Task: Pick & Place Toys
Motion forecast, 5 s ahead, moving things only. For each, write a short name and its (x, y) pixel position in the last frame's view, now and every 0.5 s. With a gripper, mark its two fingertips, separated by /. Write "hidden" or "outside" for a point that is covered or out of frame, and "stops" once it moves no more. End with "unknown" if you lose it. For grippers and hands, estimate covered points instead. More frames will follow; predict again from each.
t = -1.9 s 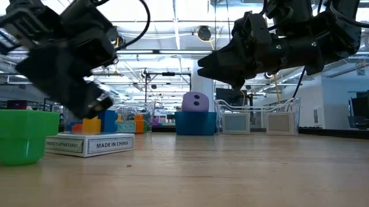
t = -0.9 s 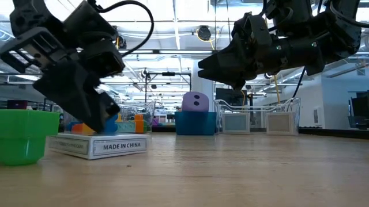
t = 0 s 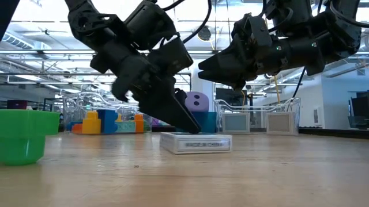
white playing card box: (196, 143) (202, 138) (204, 137) stops
robot's left gripper: (186, 142)/(180, 142) (196, 130)/(197, 132) (201, 103)/(203, 104) (163, 60)/(161, 57) (141, 67)/(138, 62) (142, 63)/(138, 57) (141, 65)/(138, 59) stops
robot's right gripper: (198, 69)/(198, 77) (198, 67)/(198, 75) (197, 64)/(197, 72) (184, 55)/(188, 61) (180, 59)/(189, 64) (181, 96)/(190, 100) (180, 98)/(189, 102) (185, 109)/(194, 114) (186, 114)/(203, 124) (185, 113)/(203, 126) (187, 113)/(203, 129)

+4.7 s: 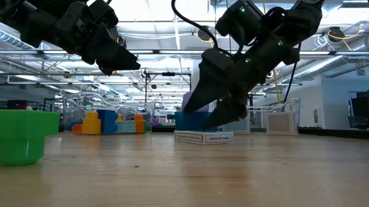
white playing card box: (204, 137) (208, 137) (210, 137) (211, 137) (211, 137) (211, 137) (214, 136) (218, 136) stops
robot's right gripper: (186, 114)/(203, 128) (194, 122)/(211, 134) (193, 120)/(209, 130) (197, 114)/(218, 121) (200, 121)/(222, 127) (204, 123)/(226, 128) (225, 135)/(245, 130) (230, 130)/(248, 124) (213, 123)/(231, 120) (217, 135)/(234, 129) (222, 141)/(236, 134)

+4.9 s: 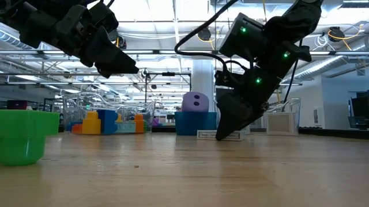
white playing card box: (221, 135) (220, 135) (219, 133) (216, 71) (244, 77) (251, 98) (251, 105) (252, 107) (258, 120) (262, 131) (262, 131)
robot's left gripper: (139, 70)/(136, 64) (138, 71)/(135, 66) (138, 71)/(135, 66) (138, 71)/(135, 66) (138, 71)/(135, 66) (138, 71)/(135, 66) (138, 72)/(135, 66) (138, 73)/(135, 67) (138, 72)/(135, 67) (135, 71)/(130, 65) (104, 44)/(88, 32)
robot's right gripper: (222, 141)/(237, 134) (225, 142)/(236, 137) (221, 138)/(231, 133) (214, 77)/(224, 80) (244, 76)/(256, 75) (252, 96)/(263, 92) (253, 104)/(263, 99) (252, 104)/(264, 99) (251, 104)/(262, 98) (217, 79)/(227, 84) (202, 65)/(205, 75)

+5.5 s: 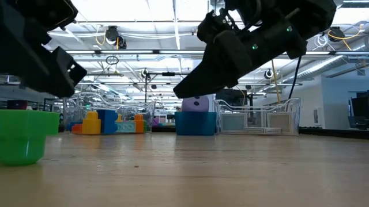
green toy block: (21, 136) (26, 134) (60, 117) (111, 58) hidden hidden hidden (178, 0) (185, 3) (197, 9) (201, 28)
robot's left gripper: (78, 85)/(57, 72) (72, 129)/(50, 126) (89, 125)/(88, 125) (138, 41)/(138, 40) outside outside outside outside outside outside outside
robot's right gripper: (176, 91)/(180, 96) (176, 95)/(180, 99) (176, 95)/(180, 99) (168, 58)/(171, 64) outside/(162, 2) outside outside outside outside/(166, 3) (183, 8)/(184, 14) (192, 37)/(193, 41)

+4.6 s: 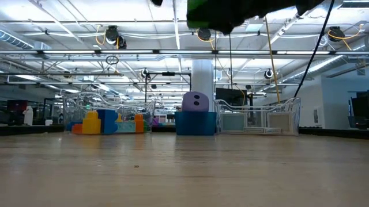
green toy block: (199, 10) (202, 29) (204, 33) (205, 34) (204, 34) (186, 26) (163, 45) (140, 65) (122, 84) (124, 101) (125, 112)
robot's left gripper: outside (207, 2)/outside (212, 18)/(212, 13) (208, 28)/(208, 23) (206, 30)/(206, 27) (194, 22)/(192, 20) (147, 20)/(144, 17) (127, 49)/(128, 48) (122, 75)/(125, 74) (126, 93)/(130, 93) (125, 105)/(130, 105)
robot's right gripper: (187, 14)/(188, 20) (193, 39)/(193, 43) (196, 46)/(196, 49) (196, 45)/(196, 48) (196, 45)/(196, 48) (198, 38)/(197, 43) (205, 33)/(204, 41) (206, 36)/(206, 44) (206, 35)/(206, 44) (207, 38)/(207, 47) (207, 38)/(207, 47)

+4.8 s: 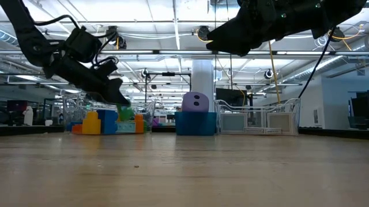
robot's left gripper: (125, 102)/(129, 102) (125, 104)/(130, 104) (130, 88)/(135, 88) (119, 50)/(121, 47) (109, 51)/(108, 45) (108, 57)/(108, 55) (108, 57)/(107, 55) (108, 60)/(107, 59) (108, 64)/(108, 64) stops
robot's right gripper: (207, 38)/(207, 47) (207, 38)/(207, 47) (207, 38)/(207, 47) (214, 32)/(213, 41) (245, 19)/(241, 29) (268, 34)/(265, 38) (278, 49)/(277, 50) (280, 51)/(280, 51) (281, 58)/(281, 58) stops

